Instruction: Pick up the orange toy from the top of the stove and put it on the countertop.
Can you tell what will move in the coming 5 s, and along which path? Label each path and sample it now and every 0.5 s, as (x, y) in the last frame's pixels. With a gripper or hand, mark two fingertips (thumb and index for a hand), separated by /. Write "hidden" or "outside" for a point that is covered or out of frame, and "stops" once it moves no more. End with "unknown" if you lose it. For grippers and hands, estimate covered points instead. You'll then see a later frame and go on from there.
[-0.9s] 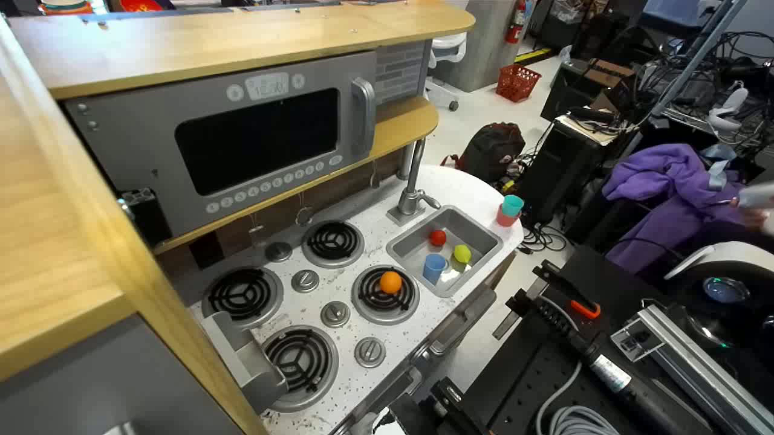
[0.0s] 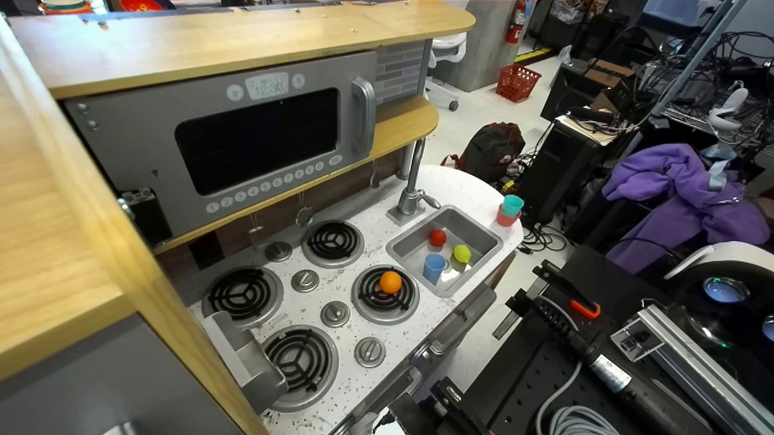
gripper: outside outside (593, 135)/(549, 145) (528, 209)/(492, 234) (500, 248)/(468, 274) (468, 259)/(437, 287) (443, 260)/(415, 291) (423, 258)/(396, 288) (406, 263)/(382, 296) (408, 259)/(385, 292) (403, 272)/(385, 299)

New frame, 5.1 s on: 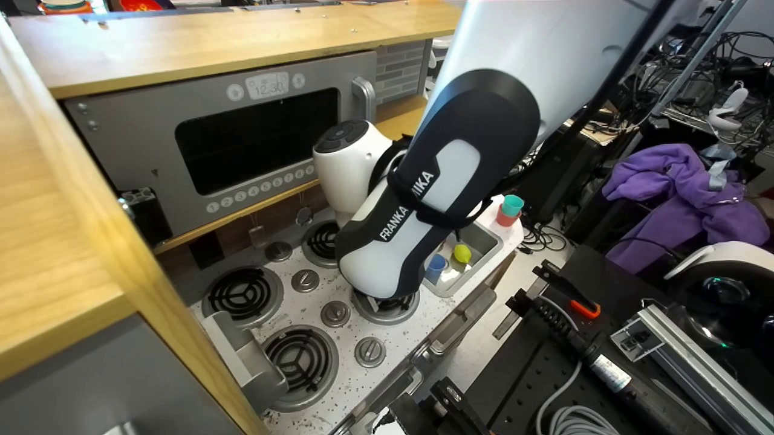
orange toy ball: hidden hidden hidden (466, 195) (477, 167) (481, 168) (478, 179) (473, 191) (469, 202) stops
human hand: outside outside outside outside (755, 155)/(740, 178) (734, 165)/(712, 185) (735, 172)/(714, 190) (743, 178)/(725, 196) (750, 182)/(734, 201) outside outside
gripper: (400, 277)/(385, 300) (397, 283)/(387, 299) (436, 254)/(425, 267) (470, 211)/(456, 218) (485, 173)/(470, 177) (492, 175)/(478, 179) (481, 191)/(468, 195) (477, 207)/(463, 211) (484, 200)/(460, 209) (484, 185)/(457, 196) (497, 173)/(470, 184)

